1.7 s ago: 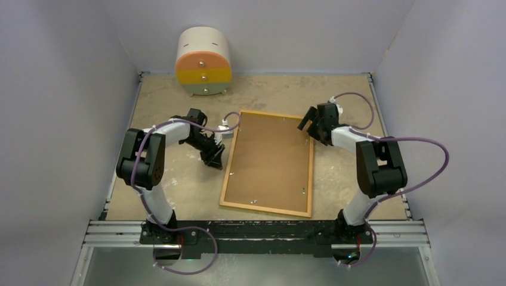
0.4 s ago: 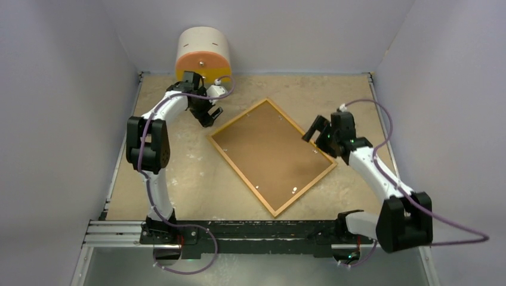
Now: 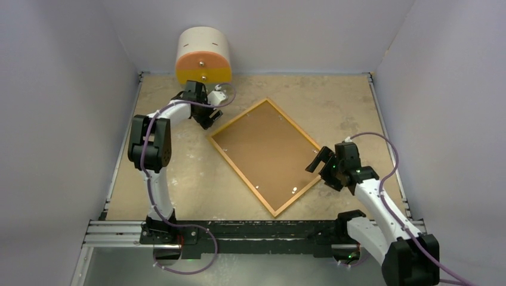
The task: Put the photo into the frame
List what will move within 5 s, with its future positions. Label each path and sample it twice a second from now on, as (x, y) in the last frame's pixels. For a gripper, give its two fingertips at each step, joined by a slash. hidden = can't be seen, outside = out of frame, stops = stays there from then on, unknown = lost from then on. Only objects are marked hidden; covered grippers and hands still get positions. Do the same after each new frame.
robot's left gripper: (201, 113)/(211, 125) (207, 119)/(213, 132) (212, 156)/(210, 171) (219, 142)/(218, 159) (209, 121)/(215, 132) (211, 134)/(213, 141) (211, 157)/(211, 163) (210, 166)/(211, 173) (215, 166)/(216, 170) stops
robot's right gripper: (307, 169)/(324, 181) (303, 161)/(320, 174) (301, 125)/(317, 137) (295, 107)/(311, 119) (307, 150)/(324, 163) (305, 160)/(321, 173) (300, 133)/(315, 146) (293, 116)/(308, 127) (231, 154)/(243, 159) (222, 161)/(231, 165) (220, 160)/(227, 164)

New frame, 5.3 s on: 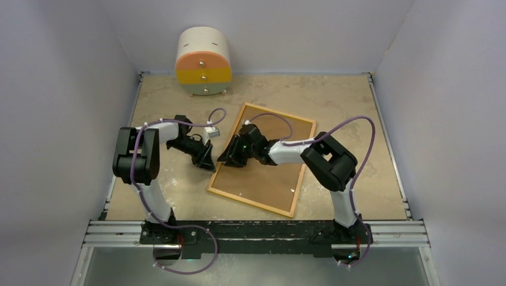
robot's left gripper: (215, 167)/(216, 170) (215, 167)/(216, 170) (215, 168)/(216, 170) (218, 152)/(220, 157) (227, 141)/(229, 143) stops
robot's right gripper: (219, 160)/(225, 163) (221, 160)/(225, 162) (221, 161)/(224, 162) (241, 127)/(247, 133) (247, 119)/(253, 124) (243, 117)/(247, 120) (237, 120)/(241, 123) (237, 120)/(240, 123) (240, 122)/(245, 125) (239, 119)/(243, 122) (239, 118)/(241, 121)

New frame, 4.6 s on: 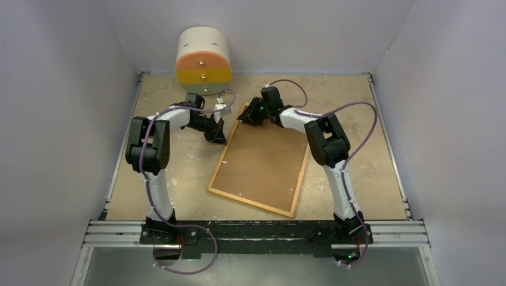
yellow wooden picture frame: (266, 156) (266, 156) (266, 156) (267, 157) (269, 158) (268, 159) (267, 160) (267, 161) (264, 164) (262, 168) (262, 168)
robot's left gripper: (227, 142)/(227, 143) (227, 142)/(227, 143) (218, 146)/(219, 148) (219, 159)/(220, 162) (231, 180)/(231, 188) (210, 129)/(214, 138) (205, 132)/(209, 136) (206, 139)/(209, 143) (204, 160)/(205, 164) (204, 158)/(205, 162) (208, 163)/(209, 165)
robot's right gripper: (239, 119)/(243, 121) (239, 118)/(242, 121) (280, 112)/(291, 123) (302, 124)/(314, 136) (259, 105)/(273, 112) (274, 105)/(291, 113) (307, 152)/(325, 165) (307, 167)/(325, 181) (305, 154)/(321, 167) (296, 127)/(310, 137) (235, 135)/(245, 139)

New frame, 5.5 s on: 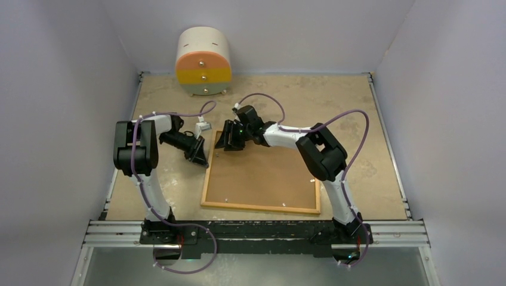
yellow wooden picture frame: (263, 169) (263, 169) (263, 169) (263, 169) (263, 169) (263, 169) (263, 169) (264, 168) (265, 166) (264, 162) (265, 152)
robot's left gripper: (208, 164)/(209, 165) (208, 164)/(209, 165) (208, 164)/(208, 165) (208, 164)/(208, 165) (208, 164)/(208, 165) (205, 161)/(207, 164) (200, 158)/(204, 163) (210, 152)/(214, 157) (214, 141)/(218, 146) (206, 120)/(214, 130) (193, 135)/(196, 157)
robot's right gripper: (217, 146)/(225, 149) (212, 151)/(220, 153) (211, 153)/(218, 155) (211, 152)/(217, 155) (210, 150)/(215, 155) (214, 151)/(222, 154) (244, 186)/(255, 176) (247, 207)/(252, 192) (251, 205)/(252, 200) (243, 193)/(244, 191) (242, 172)/(244, 170)

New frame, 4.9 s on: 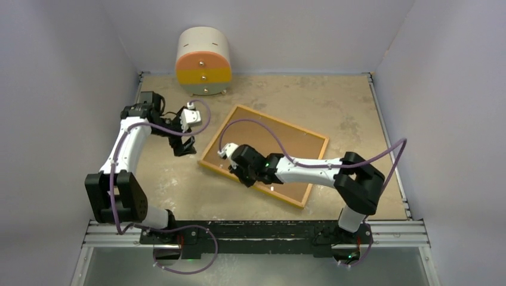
yellow wooden picture frame: (265, 154) (263, 145) (260, 145) (259, 145) (259, 145) (262, 146) (262, 147) (260, 147) (256, 146) (253, 143) (252, 143)
robot's left gripper: (192, 131)/(196, 151) (205, 138)/(203, 160) (210, 132)/(205, 145) (214, 133)/(209, 142) (213, 134)/(211, 139) (213, 133)/(213, 134) (218, 129)/(210, 143) (216, 128)/(214, 133) stops
robot's right gripper: (242, 179)/(244, 177) (232, 156)/(234, 155) (229, 153)/(231, 152) (229, 153)/(231, 152) (229, 150)/(231, 149) (229, 148)/(231, 147) (226, 149)/(228, 148) (225, 147)/(235, 142) (230, 169)/(242, 149) (245, 171)/(252, 153) (248, 162)/(251, 154)

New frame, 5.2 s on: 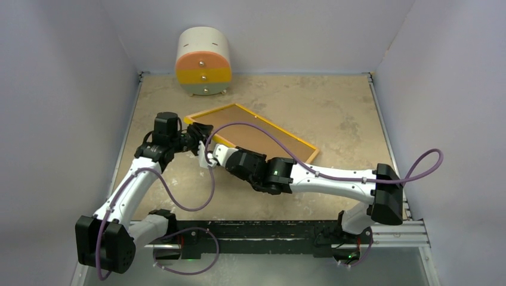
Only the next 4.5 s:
yellow wooden picture frame: (251, 142) (249, 137) (257, 128) (281, 126) (268, 139) (258, 149) (254, 153) stops
robot's left gripper: (213, 127)/(212, 132) (211, 106)/(212, 129) (184, 67)/(199, 93) (189, 93)/(200, 115) (186, 119)/(196, 139) (184, 128)/(194, 147) (185, 136)/(195, 154) (185, 138)/(195, 156) (174, 127)/(188, 141) (173, 131)/(193, 138)
robot's right gripper: (250, 158)/(252, 152) (245, 145)/(248, 141) (260, 118)/(264, 115) (297, 112)/(301, 112) (292, 138)/(296, 139) (288, 153)/(291, 155) (285, 158)/(288, 160) (279, 159)/(288, 166) (298, 147)/(315, 156) (322, 135)/(342, 145)

